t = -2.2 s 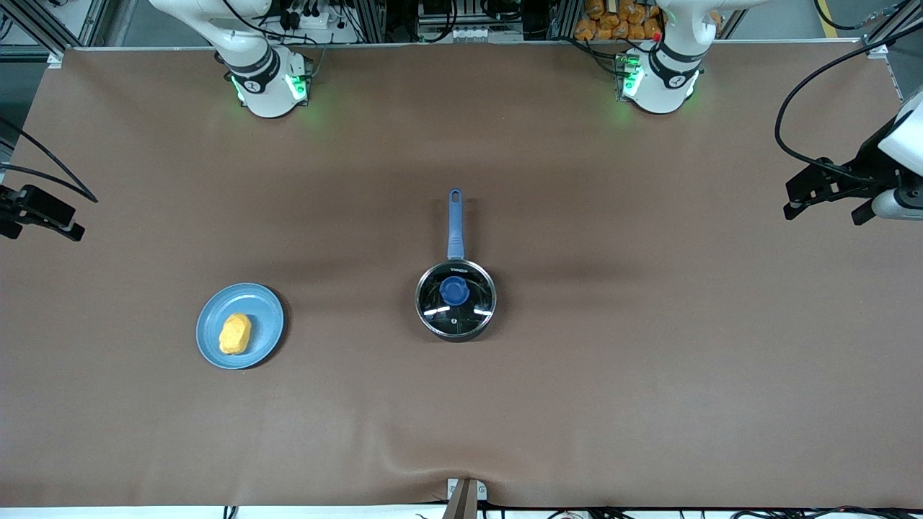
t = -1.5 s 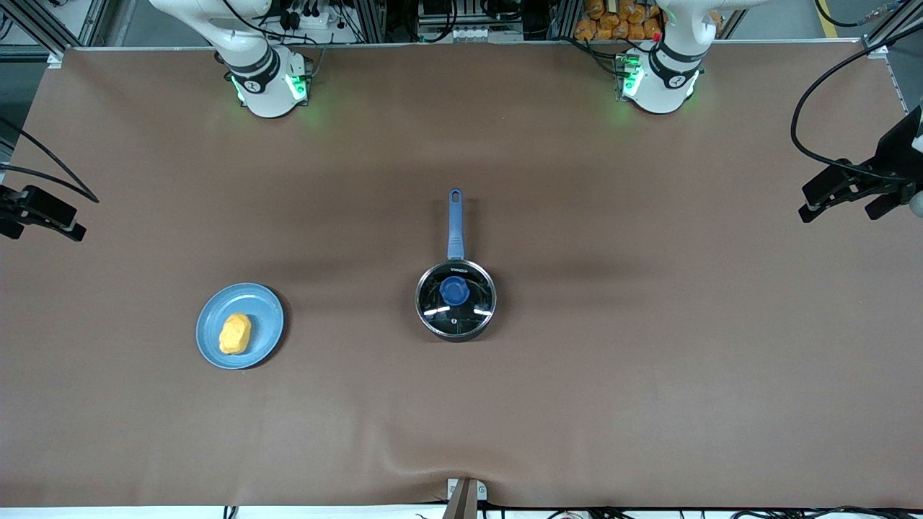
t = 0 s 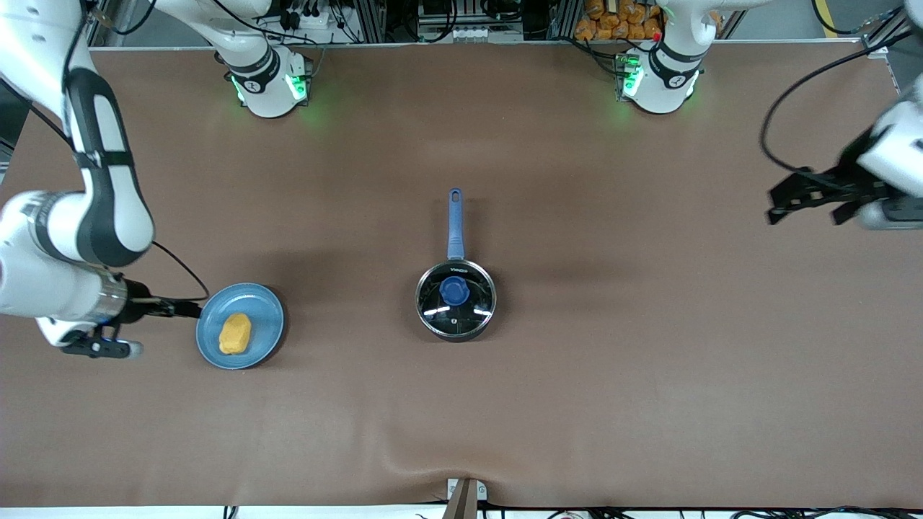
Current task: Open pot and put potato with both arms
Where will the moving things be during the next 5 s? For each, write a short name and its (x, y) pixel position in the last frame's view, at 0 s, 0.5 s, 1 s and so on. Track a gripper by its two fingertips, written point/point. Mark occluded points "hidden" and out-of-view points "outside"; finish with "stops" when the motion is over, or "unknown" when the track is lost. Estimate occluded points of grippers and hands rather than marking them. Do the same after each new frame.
yellow potato: (235, 334) (235, 334) (235, 334) (235, 334) (238, 334) (248, 331) (258, 328) (279, 322) (292, 317) (305, 314) (353, 308)
glass lid with blue knob: (456, 298) (456, 298) (456, 298) (456, 298) (456, 298) (456, 298) (456, 298) (457, 298) (465, 293) (481, 293) (531, 302)
robot's left gripper: (773, 221)/(832, 220) (621, 243)/(675, 243) (512, 277)/(561, 278) (455, 298)/(500, 296) (431, 308)/(474, 308) (424, 303)/(466, 302) (432, 300)/(473, 296) (437, 303)/(472, 298) (451, 301)/(473, 297) (462, 301)/(484, 296) (512, 313)/(537, 308)
robot's right gripper: (157, 310)/(197, 313) (206, 330)/(240, 333) (213, 333)/(246, 339) (220, 333)/(245, 337) (222, 337)/(242, 340) (229, 334)/(250, 336) (249, 328)/(272, 327) (268, 324)/(292, 320) (281, 321)/(305, 316) (294, 318)/(318, 313) (327, 314)/(351, 309)

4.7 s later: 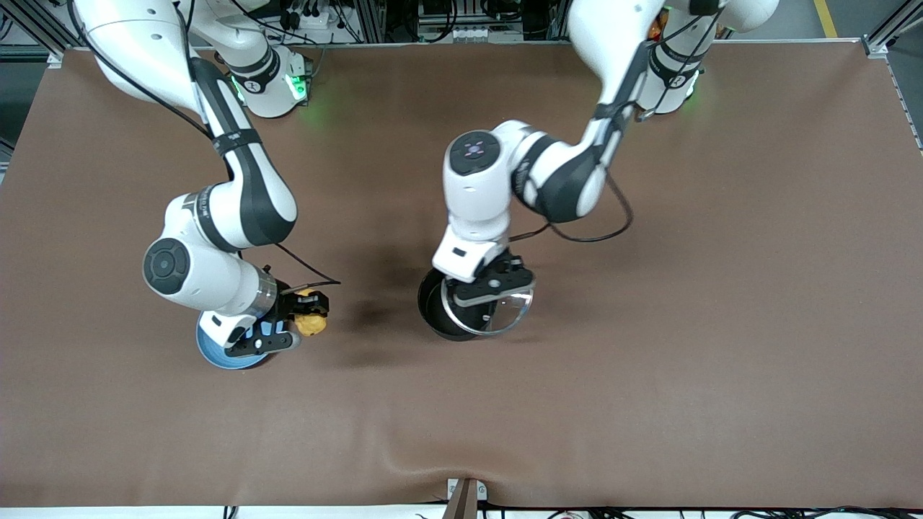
yellow potato: (310, 313) (378, 306) (432, 301) (452, 305) (458, 307) stops
glass lid with blue knob: (487, 296) (556, 306) (601, 297) (633, 292) (643, 289) (637, 295) stops
robot's left gripper: (474, 304)/(497, 298) (543, 317)/(568, 312) (592, 307)/(616, 306) (623, 301)/(646, 302) (629, 295)/(652, 296) (628, 299)/(657, 301) (635, 309)/(678, 311) (686, 288)/(738, 290) (719, 251)/(780, 253) (779, 214)/(842, 214) (772, 208)/(834, 210)
robot's right gripper: (300, 317)/(324, 312) (364, 307)/(389, 302) (423, 298)/(448, 295) (441, 307)/(465, 305) (449, 309)/(471, 307) (447, 310)/(474, 308) (434, 308)/(474, 307) (372, 307)/(417, 308) (199, 305)/(249, 315) (59, 253)/(118, 258) (22, 228)/(82, 232)

